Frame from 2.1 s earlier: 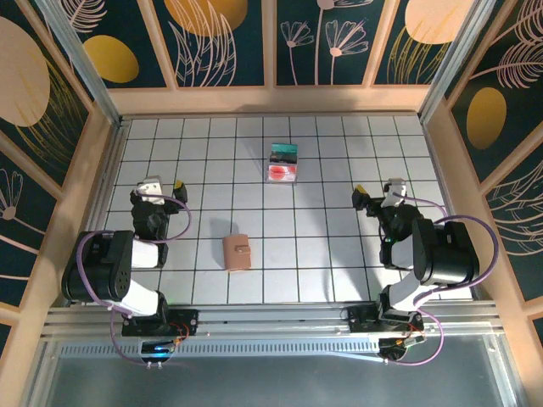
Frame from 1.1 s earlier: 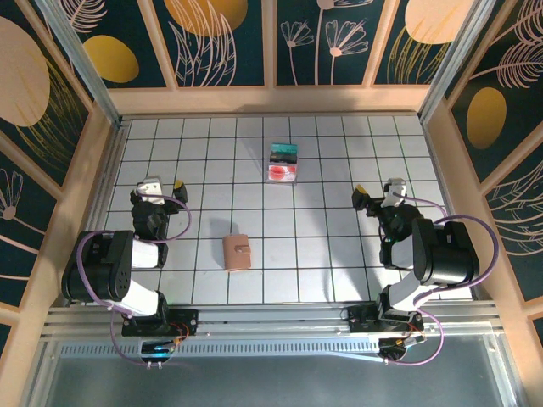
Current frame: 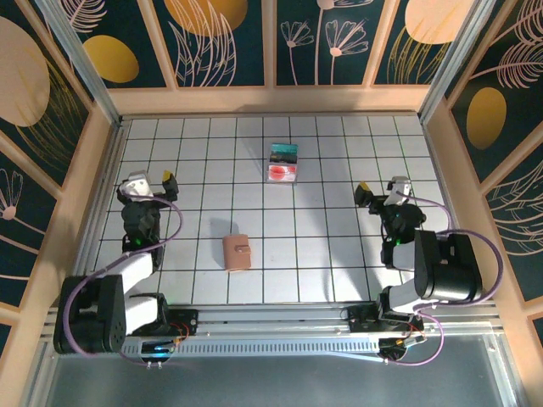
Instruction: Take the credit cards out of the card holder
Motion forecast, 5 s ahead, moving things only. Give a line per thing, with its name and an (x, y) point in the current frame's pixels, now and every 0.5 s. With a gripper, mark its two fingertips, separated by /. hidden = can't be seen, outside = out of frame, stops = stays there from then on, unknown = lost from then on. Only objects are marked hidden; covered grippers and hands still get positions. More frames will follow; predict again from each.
pink leather card holder: (237, 253) (237, 253) (237, 253) (237, 253) (237, 253) (237, 253) (237, 253) (238, 252) (242, 250) (250, 245) (256, 236)
robot's left gripper: (132, 179)/(164, 172) (121, 187)/(148, 171) (164, 198)/(190, 187) (201, 224)/(227, 217) (215, 244)/(234, 238) (218, 258)/(237, 253) (222, 258)/(241, 254) (223, 257)/(238, 255) (232, 253)/(240, 251) (242, 247)/(244, 246) (249, 236)/(250, 236)
robot's right gripper: (363, 182)/(391, 182) (377, 172)/(405, 178) (377, 179)/(403, 189) (367, 180)/(393, 192) (362, 184)/(387, 198) (362, 182)/(386, 197) (362, 182)/(386, 197) (362, 182)/(386, 197) (362, 182)/(385, 198) (353, 185)/(376, 200) (322, 194)/(341, 206)

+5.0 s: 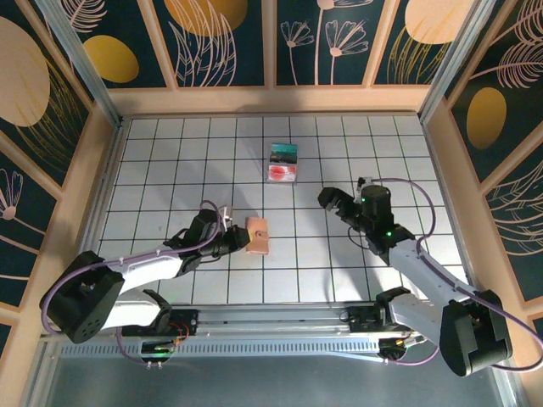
pink leather card holder: (256, 236) (263, 223) (271, 210) (275, 202) (275, 202) (282, 194) (282, 191) (279, 191) (276, 190) (273, 190) (272, 191)
robot's left gripper: (249, 237)/(250, 236) (260, 210)/(260, 210) (265, 204)/(265, 204) (267, 204)/(267, 204) (265, 205)/(269, 204) (258, 200)/(271, 200) (264, 201)/(273, 204) (270, 200)/(274, 203) (270, 199)/(270, 199) (265, 201)/(265, 201) (262, 202)/(262, 202)
robot's right gripper: (322, 194)/(342, 206) (289, 202)/(305, 208) (273, 196)/(286, 199) (272, 191)/(280, 192) (275, 190)/(278, 190) (282, 182)/(284, 182) (285, 178)/(286, 179) (282, 178)/(283, 179) (280, 176)/(281, 177) (280, 170)/(290, 171) (274, 180)/(287, 182)

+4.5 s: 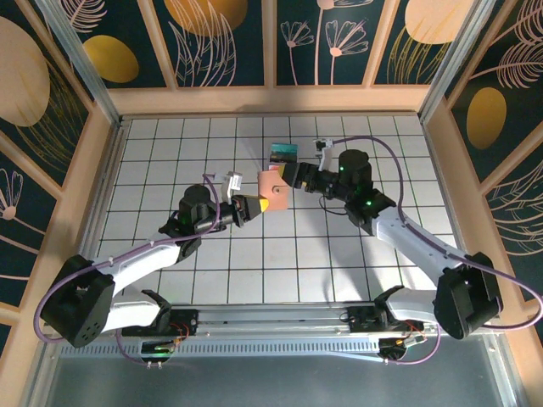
robot's right gripper: (280, 169)/(290, 171) (273, 181)/(287, 182) (266, 191)/(280, 192) (268, 193)/(281, 194) (270, 191)/(279, 192) (273, 191)/(275, 191) (275, 189)/(275, 189) (287, 185)/(287, 185) (287, 176)/(305, 179) (275, 170)/(298, 173) (292, 188)/(306, 192)

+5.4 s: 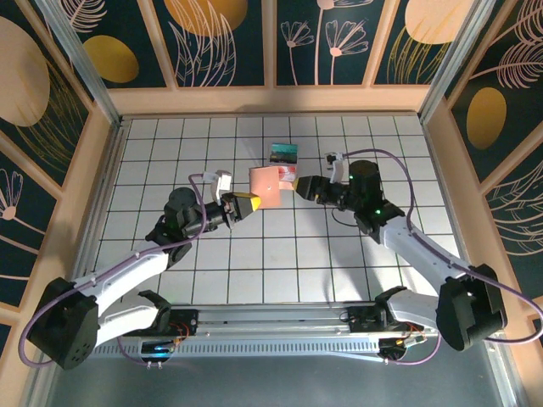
pink leather card holder: (265, 187) (270, 192) (271, 191) (271, 189) (266, 191) (274, 189) (277, 187) (276, 185) (272, 183) stops
robot's left gripper: (257, 198)/(257, 198) (262, 203)/(262, 203) (262, 201)/(262, 201) (263, 200)/(263, 200) (260, 194)/(264, 200) (259, 190)/(270, 199) (262, 189)/(274, 197) (267, 187)/(279, 194) (266, 187)/(280, 192) stops
robot's right gripper: (294, 183)/(303, 184) (292, 188)/(296, 184) (287, 192)/(288, 188) (284, 191)/(285, 188) (282, 190)/(282, 190) (287, 190)/(287, 190) (289, 188)/(290, 188) (286, 185)/(287, 185) stops

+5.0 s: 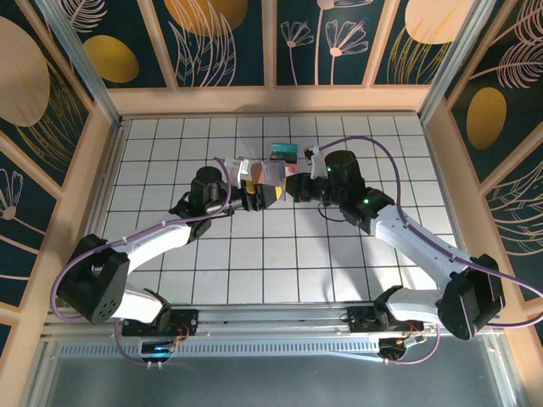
pink leather card holder: (269, 181) (269, 181) (268, 181) (269, 178) (270, 179) (271, 180) (274, 180) (277, 182) stops
robot's left gripper: (266, 186)/(280, 190) (263, 188)/(280, 191) (266, 186)/(282, 190) (265, 187)/(278, 190) (269, 186)/(274, 188) (270, 187)/(271, 187) (270, 188)/(271, 188) (271, 191)/(272, 192) (268, 194)/(276, 197) (265, 189)/(272, 192) (261, 188)/(266, 190)
robot's right gripper: (284, 182)/(285, 182) (283, 183)/(284, 183) (283, 182)/(283, 182) (285, 180)/(286, 180) (285, 179)/(286, 179) (281, 178)/(288, 178) (270, 174)/(287, 174) (269, 174)/(282, 175) (284, 179)/(285, 180) stops

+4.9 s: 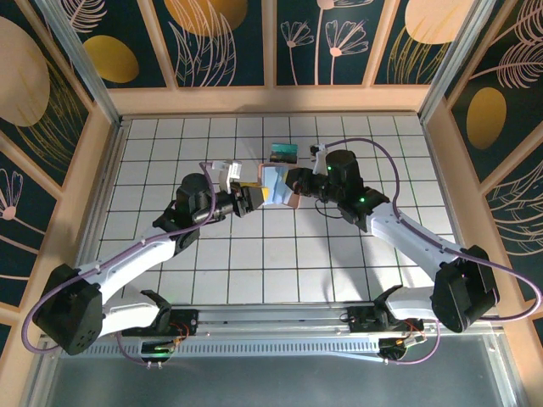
pink leather card holder: (279, 185) (281, 185) (280, 186) (279, 185) (279, 184) (278, 184) (277, 184) (276, 183) (275, 184) (276, 191) (277, 198)
robot's left gripper: (262, 188)/(267, 190) (264, 189)/(264, 189) (264, 189)/(264, 189) (267, 189)/(267, 189) (266, 188)/(266, 188) (264, 186)/(266, 187) (264, 185)/(270, 187) (265, 185)/(266, 185) (255, 181)/(255, 181) (256, 184)/(256, 184) (262, 200)/(262, 200)
robot's right gripper: (285, 177)/(286, 177) (285, 176)/(286, 176) (275, 177)/(285, 178) (268, 177)/(282, 178) (273, 176)/(281, 177) (277, 175)/(282, 175) (278, 175)/(281, 176) (277, 176)/(285, 176) (292, 174)/(310, 177) (284, 173)/(294, 174) (273, 191)/(276, 191)

